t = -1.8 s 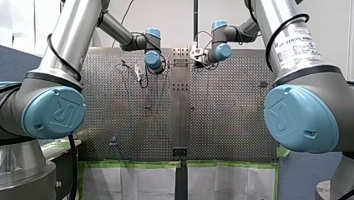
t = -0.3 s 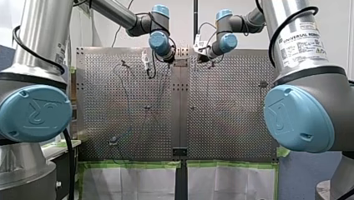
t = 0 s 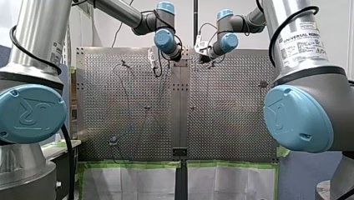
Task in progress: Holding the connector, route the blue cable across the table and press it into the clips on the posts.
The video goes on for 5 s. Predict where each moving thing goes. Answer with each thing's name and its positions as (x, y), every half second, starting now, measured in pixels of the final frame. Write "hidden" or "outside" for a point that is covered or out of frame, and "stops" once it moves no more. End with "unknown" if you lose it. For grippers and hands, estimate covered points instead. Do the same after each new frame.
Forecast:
robot's left gripper: (178, 55) (179, 60) (178, 56) (180, 61) (178, 61) (179, 61) (179, 66) (181, 80) (182, 101) (179, 111) (182, 110)
robot's right gripper: (201, 59) (201, 59) (201, 59) (201, 59) (201, 59) (201, 59) (200, 64) (203, 75) (205, 94) (206, 100) (207, 104)

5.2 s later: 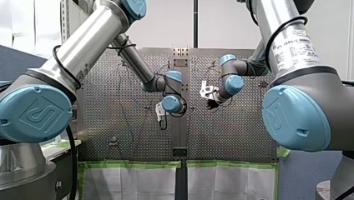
robot's left gripper: (183, 107) (184, 112) (184, 109) (182, 111) (185, 107) (185, 107) (186, 102) (199, 100) (204, 107) (206, 103) (208, 101)
robot's right gripper: (209, 105) (213, 104) (216, 107) (220, 106) (224, 106) (224, 106) (223, 106) (224, 103) (227, 99) stops

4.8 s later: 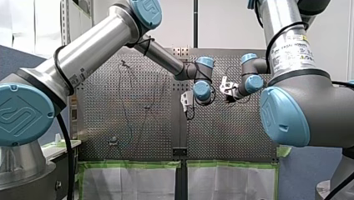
thin blue cable: (145, 104) (145, 104) (145, 104) (145, 104) (145, 104) (146, 104) (147, 102) (149, 100) (150, 98) stops
robot's left gripper: (207, 98) (206, 105) (205, 109) (206, 106) (206, 104) (206, 105) (206, 96) (206, 83) (208, 72) (207, 69) (201, 69)
robot's right gripper: (227, 99) (227, 99) (226, 99) (225, 99) (226, 99) (228, 98) (229, 87) (229, 73) (229, 61) stops

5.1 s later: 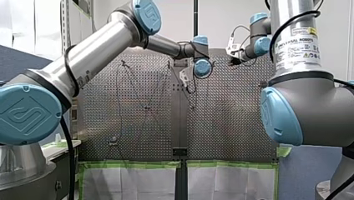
robot's left gripper: (200, 70) (200, 71) (204, 74) (206, 71) (209, 59) (205, 48) (197, 38) (194, 32) (197, 57) (196, 71) (191, 80)

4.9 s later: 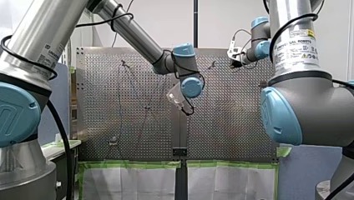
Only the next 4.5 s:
robot's left gripper: (191, 78) (188, 84) (176, 96) (165, 107) (158, 115) (154, 119) stops

